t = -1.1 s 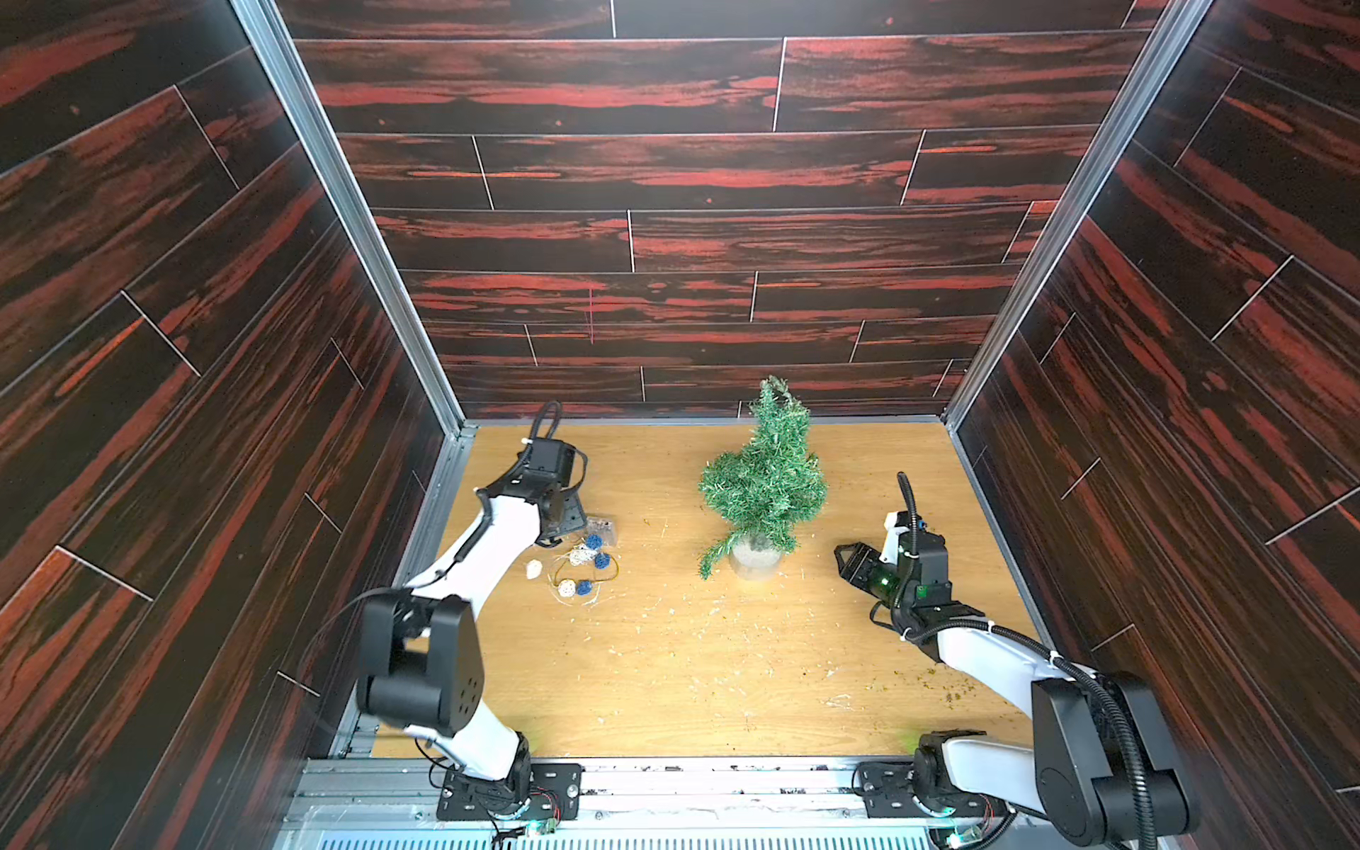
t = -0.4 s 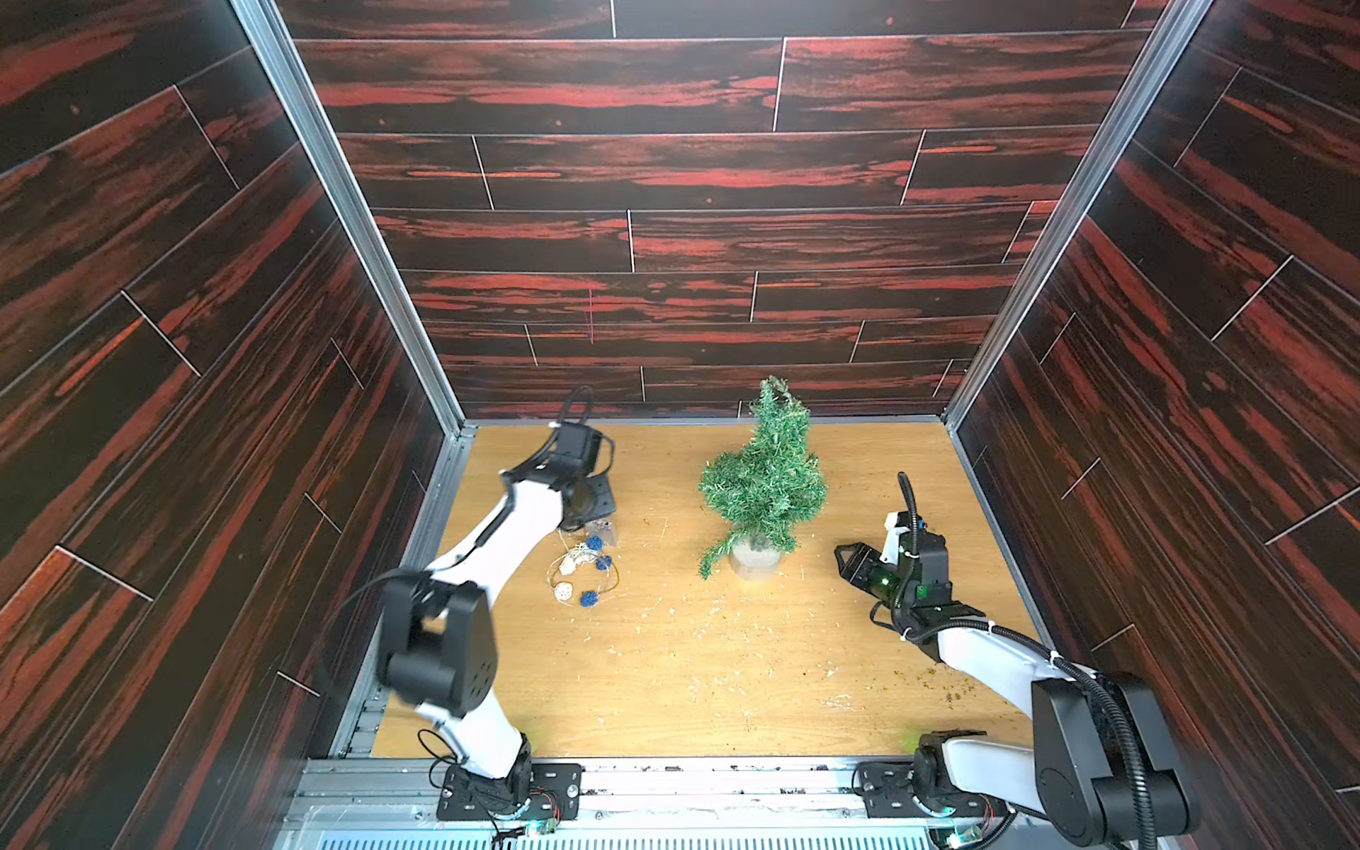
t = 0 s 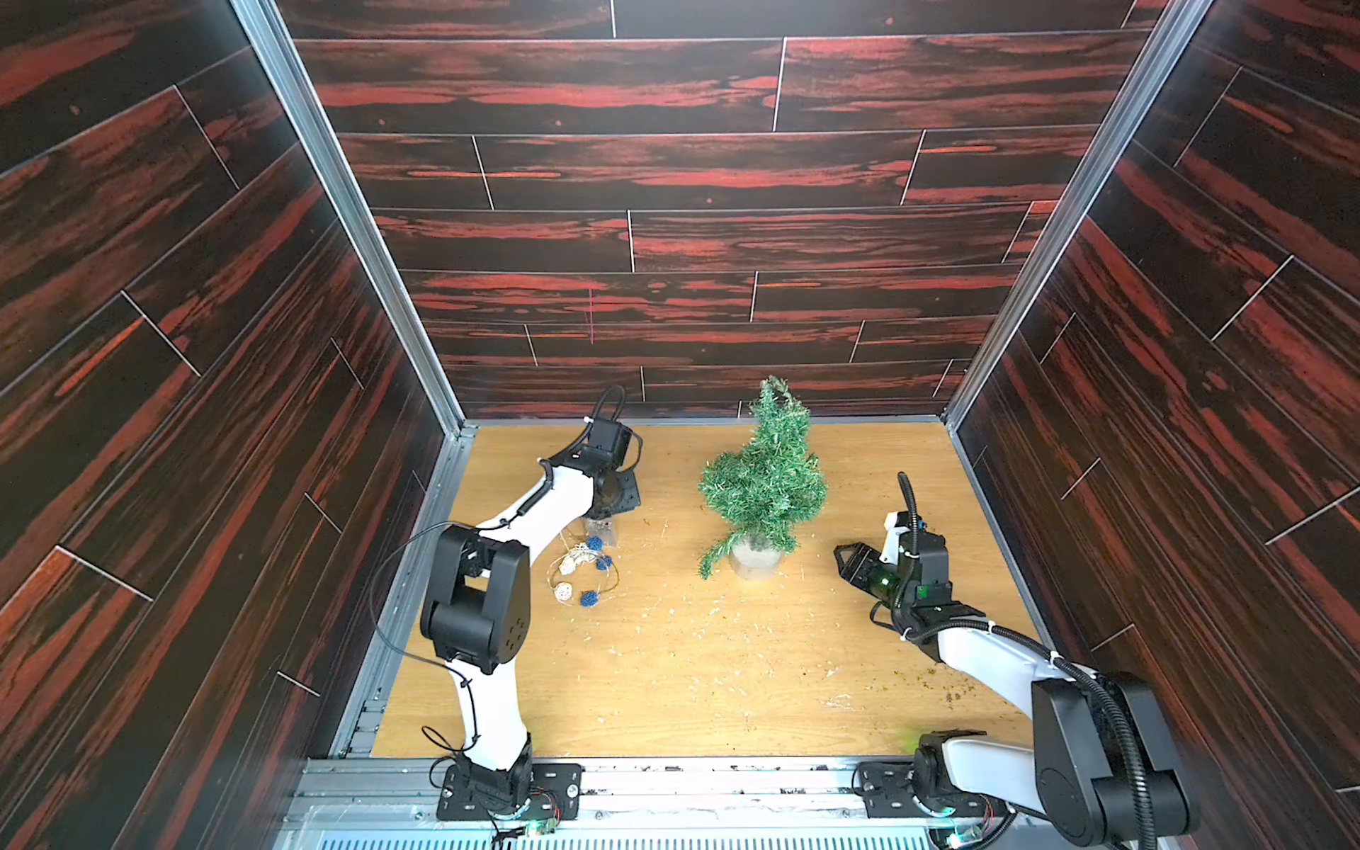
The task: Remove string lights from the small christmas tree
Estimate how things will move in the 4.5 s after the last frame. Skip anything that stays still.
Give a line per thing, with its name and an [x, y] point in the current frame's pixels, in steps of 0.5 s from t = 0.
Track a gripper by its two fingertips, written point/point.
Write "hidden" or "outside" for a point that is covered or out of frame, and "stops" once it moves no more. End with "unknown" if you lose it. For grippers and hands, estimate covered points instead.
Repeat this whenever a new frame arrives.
left gripper: [599, 521]/[612, 516] [589, 569]/[603, 561] [578, 552]/[597, 548] [586, 558]/[607, 554] [588, 557]/[610, 553] [591, 557]/[612, 552] [584, 550]/[608, 546] [521, 550]/[561, 548] [495, 559]/[537, 557] [489, 561]/[531, 557]
right gripper: [837, 561]/[846, 548] [833, 561]/[842, 548] [848, 559]/[854, 544] [857, 561]/[865, 544] [871, 567]/[884, 550] [890, 557]/[922, 550] [882, 548]/[918, 546] stops

